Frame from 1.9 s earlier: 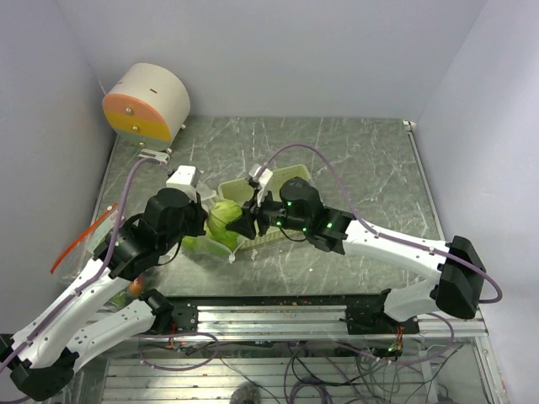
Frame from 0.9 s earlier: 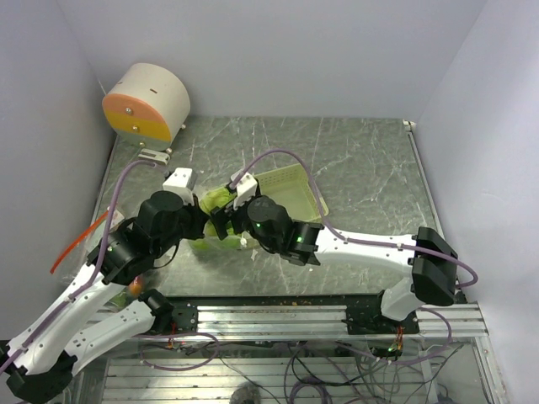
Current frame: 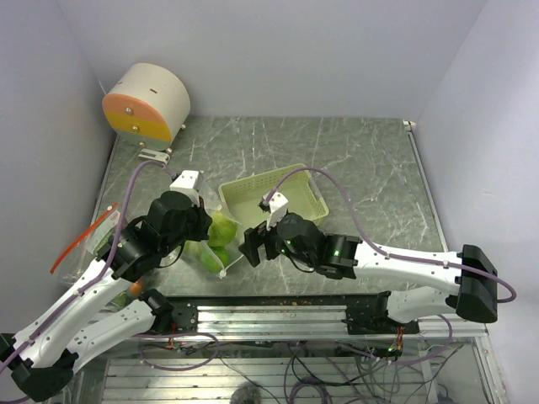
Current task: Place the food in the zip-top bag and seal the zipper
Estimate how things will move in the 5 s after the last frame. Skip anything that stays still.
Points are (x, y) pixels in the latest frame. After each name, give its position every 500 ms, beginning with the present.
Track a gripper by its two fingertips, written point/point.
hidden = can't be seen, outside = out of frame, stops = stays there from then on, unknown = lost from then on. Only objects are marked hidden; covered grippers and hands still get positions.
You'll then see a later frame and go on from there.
clear zip-top bag with white dots: (212, 242) (211, 241) (214, 228) (216, 221) (217, 219) (219, 217) (218, 213) (222, 215) (223, 215) (213, 238) (218, 262)
pale green cabbage: (219, 229) (220, 228) (219, 218) (220, 215) (222, 217) (223, 219) (224, 217) (227, 220) (225, 222) (213, 248) (215, 268)
round bright green fruit: (215, 258) (216, 256) (214, 249) (218, 244) (228, 243) (238, 241) (242, 237) (244, 240) (240, 239) (222, 231) (238, 247)
small yellow-green fruit: (193, 247) (192, 247) (199, 235) (201, 227) (200, 223) (198, 218) (199, 216) (207, 220) (205, 221) (198, 271) (196, 294)
pale green plastic basket: (274, 201) (274, 201) (275, 200) (278, 200) (282, 200) stops
robot's left gripper: (211, 219)/(211, 219) (210, 218)/(210, 218) (210, 217)/(210, 217) (200, 203)/(204, 203) (174, 189)/(206, 196) (196, 230)/(211, 234) (198, 230)/(213, 231) (201, 219)/(216, 218) (208, 214)/(208, 214) (201, 219)/(201, 219) (212, 244)/(212, 244)
robot's right gripper: (240, 246)/(263, 229) (232, 252)/(252, 240) (235, 250)/(236, 249) (224, 218)/(225, 217) (229, 197)/(230, 198) (222, 188)/(222, 188) (221, 187)/(222, 187) (221, 187)/(222, 188) (224, 189)/(224, 189) (236, 187)/(250, 180) (237, 238)/(230, 207)

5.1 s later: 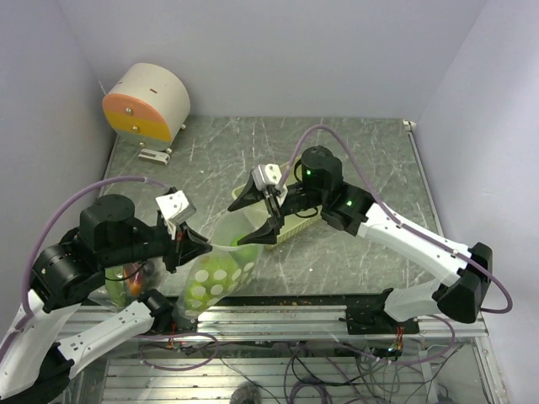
clear zip-top bag with white dots: (219, 265) (211, 269) (221, 276) (219, 265) (242, 255) (245, 271) (245, 271) (252, 279) (251, 272) (246, 268) (244, 266)
pale green cabbage: (216, 271) (211, 271) (221, 276) (219, 266) (241, 256) (246, 273) (246, 274) (252, 281) (251, 274) (244, 269) (240, 266)
round bright green fruit: (243, 251) (237, 252) (229, 248) (235, 248) (264, 265) (269, 274) (268, 269) (275, 271) (273, 265) (267, 262) (263, 256)
small yellow-green fruit: (196, 295) (186, 295) (209, 307) (203, 290) (214, 266) (219, 292) (220, 293) (228, 305) (226, 296) (222, 293) (221, 291)
robot's left gripper: (212, 245)/(212, 245) (213, 245)/(213, 245) (213, 245)/(213, 245) (209, 242)/(209, 242) (179, 212)/(202, 241) (196, 215)/(212, 235) (227, 226)/(234, 244) (239, 237)/(243, 247) (247, 247)/(247, 247) (230, 235)/(230, 235) (232, 240)/(232, 240)
robot's right gripper: (237, 242)/(228, 211) (234, 261)/(215, 231) (211, 259)/(201, 231) (213, 254)/(213, 253) (224, 229)/(225, 227) (237, 249)/(237, 248) (245, 261)/(245, 260) (246, 262)/(245, 261) (247, 264)/(246, 262) (245, 253)/(245, 251) (246, 251)/(247, 231)

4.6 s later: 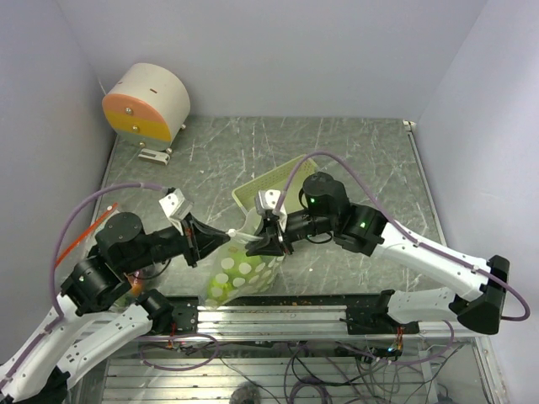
pale green cabbage: (240, 267) (240, 266) (241, 264) (241, 263) (241, 262) (240, 261) (239, 261) (238, 260) (238, 257) (242, 257) (247, 258)
round bright green fruit: (264, 260) (263, 255) (262, 251) (262, 248) (261, 247) (261, 247) (262, 247) (262, 247) (264, 247) (268, 249) (273, 248)
robot's left gripper: (229, 235)/(229, 235) (231, 240)/(231, 240) (224, 238)/(224, 238) (223, 239)/(223, 239) (222, 237)/(222, 237) (221, 236)/(221, 236) (220, 235)/(220, 235) (218, 236)/(218, 236) (205, 228)/(205, 228) (223, 230)/(229, 239) (233, 228)/(240, 239)
robot's right gripper: (246, 253)/(245, 248) (248, 249)/(249, 226) (236, 239)/(234, 219) (230, 237)/(225, 224) (225, 234)/(221, 226) (223, 233)/(221, 227) (222, 236)/(220, 231) (219, 234)/(218, 233) (239, 222)/(239, 221) (241, 230)/(241, 228) (239, 227)/(239, 225)

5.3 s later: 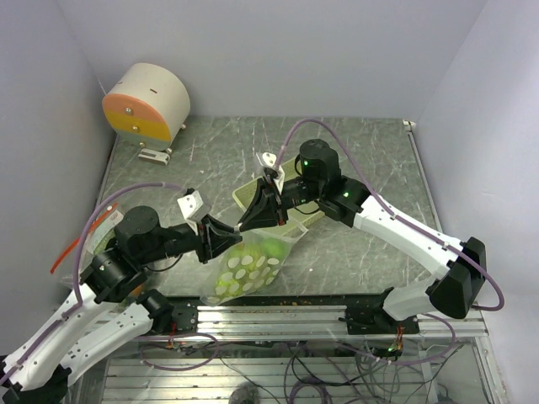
clear zip-top bag with white dots: (251, 263) (250, 263) (248, 261) (246, 259) (245, 259) (240, 259) (230, 247) (214, 235) (210, 232) (191, 234) (187, 235)
pale green cabbage: (248, 258) (249, 258) (247, 258) (245, 258) (244, 258) (236, 257) (226, 246) (206, 235) (200, 232) (187, 235) (189, 237)
round bright green fruit: (274, 248) (272, 245) (268, 243) (264, 242) (262, 242) (262, 247) (256, 239) (240, 231) (234, 227) (211, 222) (202, 219)
small yellow-green fruit: (227, 286) (229, 287) (229, 288) (228, 289) (227, 290) (216, 281) (204, 264) (185, 253) (181, 251) (168, 261) (168, 253)
robot's left gripper: (239, 232)/(242, 237) (241, 235)/(241, 235) (238, 234)/(238, 234) (237, 233)/(237, 233) (236, 233)/(236, 233) (225, 234)/(225, 234) (206, 224)/(206, 224) (175, 208)/(175, 208) (172, 208)/(172, 208) (167, 205)/(167, 205) (166, 200)/(199, 198)
robot's right gripper: (239, 227)/(239, 225) (239, 228)/(237, 221) (239, 225)/(234, 207) (235, 229)/(231, 216) (231, 228)/(231, 225) (236, 227)/(235, 224) (249, 222)/(248, 219) (258, 215)/(258, 212) (263, 204)/(265, 202) (262, 205)/(278, 187) (269, 190)/(296, 177)

